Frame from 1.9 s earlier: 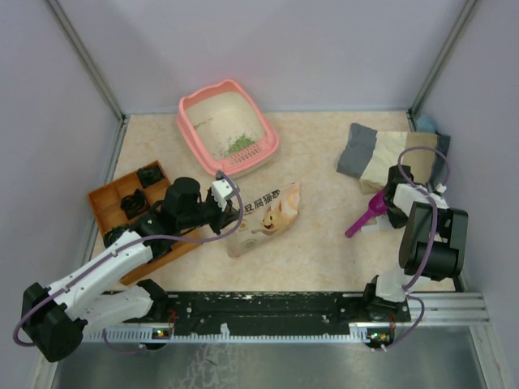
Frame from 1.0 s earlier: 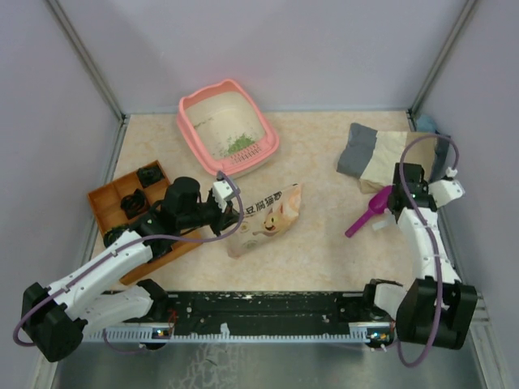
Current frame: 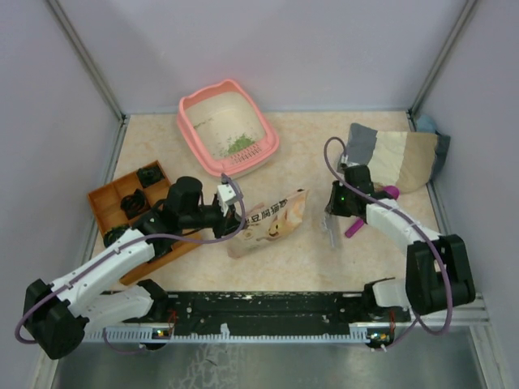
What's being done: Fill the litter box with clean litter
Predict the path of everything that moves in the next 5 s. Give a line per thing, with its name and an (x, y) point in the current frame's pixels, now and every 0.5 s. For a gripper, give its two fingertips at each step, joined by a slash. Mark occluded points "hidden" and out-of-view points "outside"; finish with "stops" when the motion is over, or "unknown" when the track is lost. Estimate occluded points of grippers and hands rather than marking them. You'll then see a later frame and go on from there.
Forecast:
beige cat litter bag: (267, 223) (264, 220) (262, 218) (246, 220) (224, 216) (221, 217) (217, 217) stops
black and white bag clip: (330, 227) (330, 229) (330, 229) (331, 229) (331, 229) (331, 229) (328, 226) (319, 207) (291, 181) (280, 182) (278, 183)
robot's left gripper: (248, 225)/(248, 225) (244, 217)/(244, 217) (239, 215)/(239, 215) (222, 213)/(222, 213) (194, 213)/(194, 213) (183, 201)/(199, 203) (187, 188)/(209, 191) (226, 191)/(240, 197) (251, 205)/(256, 213) (259, 205)/(261, 212) (272, 210)/(272, 213)
robot's right gripper: (327, 210)/(331, 210) (326, 207)/(338, 208) (321, 213)/(333, 213) (320, 222)/(331, 222) (322, 223)/(331, 223) (325, 221)/(328, 221) (331, 216)/(331, 216) (324, 200)/(324, 200) (303, 176)/(303, 176) (293, 177)/(293, 177) (291, 178)/(291, 178)

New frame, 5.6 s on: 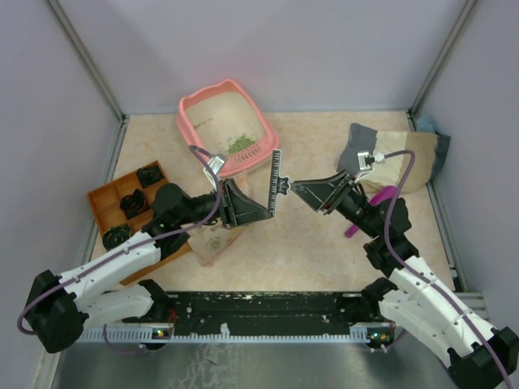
black and white bag clip: (277, 183) (276, 185) (277, 185) (277, 186) (277, 186) (282, 190) (288, 191) (282, 185) (280, 183) stops
robot's left gripper: (272, 212)/(272, 212) (271, 214)/(271, 214) (272, 214)/(272, 214) (272, 215)/(272, 215) (272, 216)/(272, 216) (264, 208)/(267, 215) (247, 199)/(257, 208) (273, 209)/(274, 216) (276, 212)/(276, 212) stops

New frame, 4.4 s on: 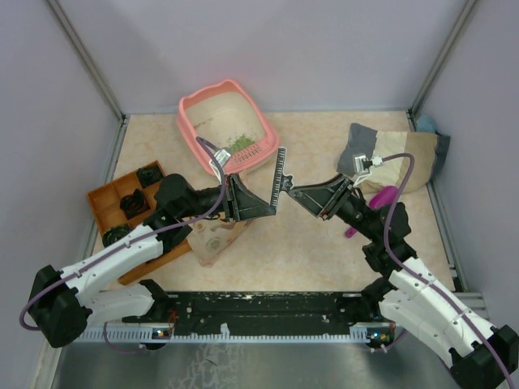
beige cat litter bag: (217, 217) (217, 217) (217, 217) (217, 217) (217, 217) (217, 217) (217, 217) (229, 225) (239, 233) (236, 233) (225, 235)
black and white bag clip: (280, 181) (279, 182) (280, 183) (285, 187) (295, 190) (298, 194) (298, 199) (313, 206) (324, 212) (315, 212) (306, 206)
robot's left gripper: (276, 210)/(276, 210) (275, 211)/(275, 211) (276, 212)/(276, 212) (266, 204)/(269, 210) (230, 189)/(244, 197) (193, 189)/(209, 192) (211, 202)/(212, 202) (226, 212)/(226, 212) (259, 219)/(259, 219) (245, 213)/(245, 213) (217, 209)/(225, 210)
robot's right gripper: (289, 190)/(290, 187) (288, 188)/(288, 186) (286, 186)/(287, 185) (290, 189)/(290, 188) (304, 193)/(305, 192) (306, 198)/(308, 197) (308, 201)/(309, 200) (323, 208)/(324, 206) (338, 217)/(339, 215) (326, 214)/(328, 213) (314, 208)/(316, 207)

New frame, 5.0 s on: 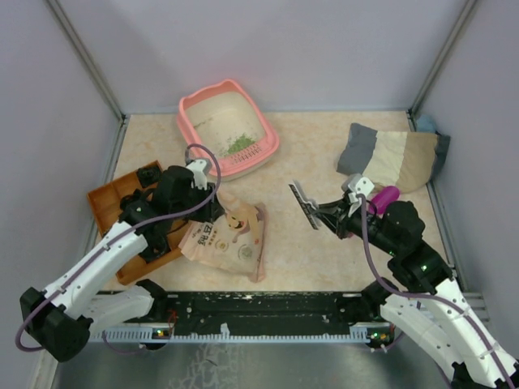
beige cat litter bag: (225, 235) (223, 237) (222, 238) (234, 237) (248, 233) (264, 224) (279, 214) (276, 211) (274, 210) (274, 208) (271, 198)
black and white bag clip: (305, 205) (300, 206) (294, 207) (296, 221) (299, 224) (305, 217) (310, 221) (311, 224) (315, 230) (320, 239) (320, 239)
robot's left gripper: (215, 209)/(223, 210) (194, 216)/(211, 215) (196, 229)/(212, 226) (227, 221)/(235, 218) (260, 219)/(260, 219) (286, 196)/(286, 196) (286, 189)/(288, 192) (220, 170)/(232, 170) (227, 192)/(236, 188) (239, 189)/(239, 189) (245, 182)/(245, 182)
robot's right gripper: (314, 208)/(315, 206) (306, 209)/(307, 207) (303, 209)/(304, 207) (304, 224)/(305, 223) (307, 225)/(308, 225) (313, 223)/(314, 223) (314, 224)/(316, 224) (315, 224)/(316, 225) (321, 234)/(322, 235) (321, 230)/(332, 235) (305, 180)/(322, 171)

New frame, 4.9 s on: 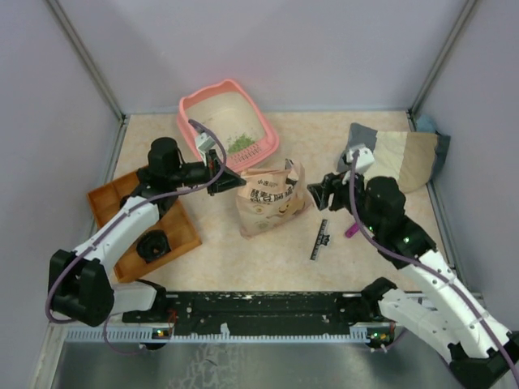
beige cat litter bag: (272, 199) (268, 194) (262, 189) (261, 188) (260, 189) (259, 189) (259, 189) (259, 189) (260, 190) (269, 194) (276, 200)
robot's left gripper: (245, 181)/(245, 181) (242, 181)/(242, 181) (217, 167)/(227, 168) (214, 175)/(227, 172) (215, 176)/(227, 173) (198, 169)/(211, 165) (212, 183)/(222, 178) (224, 181)/(231, 178) (236, 177)/(243, 177) (247, 181)/(247, 181) (260, 197)/(260, 197)
robot's right gripper: (309, 185)/(326, 178) (301, 166)/(311, 159) (298, 169)/(306, 167) (274, 155)/(284, 155) (272, 157)/(272, 157) (270, 166)/(270, 165) (275, 170)/(278, 167) (282, 165)/(287, 163) (286, 193)/(291, 192) (294, 188)/(301, 186) (290, 161)/(299, 144)

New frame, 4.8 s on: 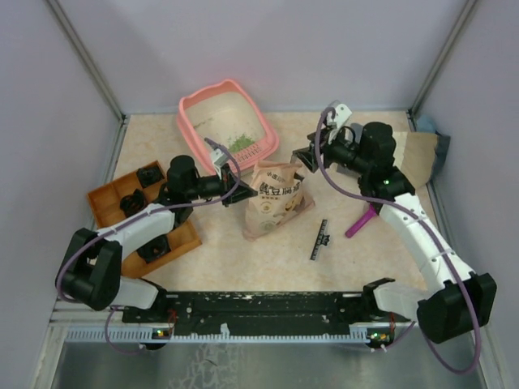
beige cat litter bag: (276, 199) (277, 203) (277, 201) (278, 199) (281, 201) (282, 201) (283, 196) (283, 195) stops
robot's left gripper: (258, 192)/(258, 192) (261, 200)/(261, 200) (261, 198)/(261, 198) (256, 183)/(256, 183) (257, 176)/(260, 190) (262, 182)/(262, 182) (259, 183)/(259, 183) (257, 183)/(257, 183) (254, 180)/(254, 180) stops
robot's right gripper: (293, 151)/(306, 137) (283, 180)/(283, 161) (275, 187)/(274, 183) (279, 174)/(279, 173) (279, 178)/(279, 177) (275, 173)/(275, 173) (283, 177)/(292, 157) (308, 175)/(317, 161) (319, 174)/(335, 162) (320, 162)/(327, 153) (322, 181)/(324, 165)

